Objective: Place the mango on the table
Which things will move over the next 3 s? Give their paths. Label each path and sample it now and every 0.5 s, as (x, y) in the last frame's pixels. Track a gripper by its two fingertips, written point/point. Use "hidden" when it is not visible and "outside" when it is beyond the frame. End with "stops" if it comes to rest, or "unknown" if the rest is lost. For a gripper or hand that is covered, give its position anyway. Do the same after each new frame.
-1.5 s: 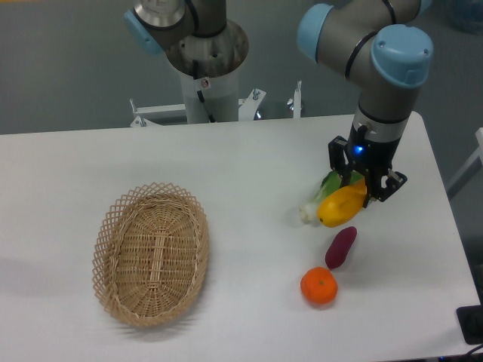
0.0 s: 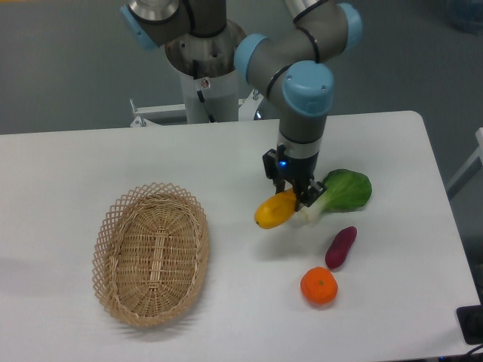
yellow mango: (280, 208) (267, 210) (257, 212) stops
black robot gripper: (280, 196)/(297, 210) (267, 199)/(283, 213) (260, 201)/(278, 217) (275, 201)/(302, 221) (290, 201)/(326, 226) (325, 187)/(367, 215) (350, 176)/(395, 205)

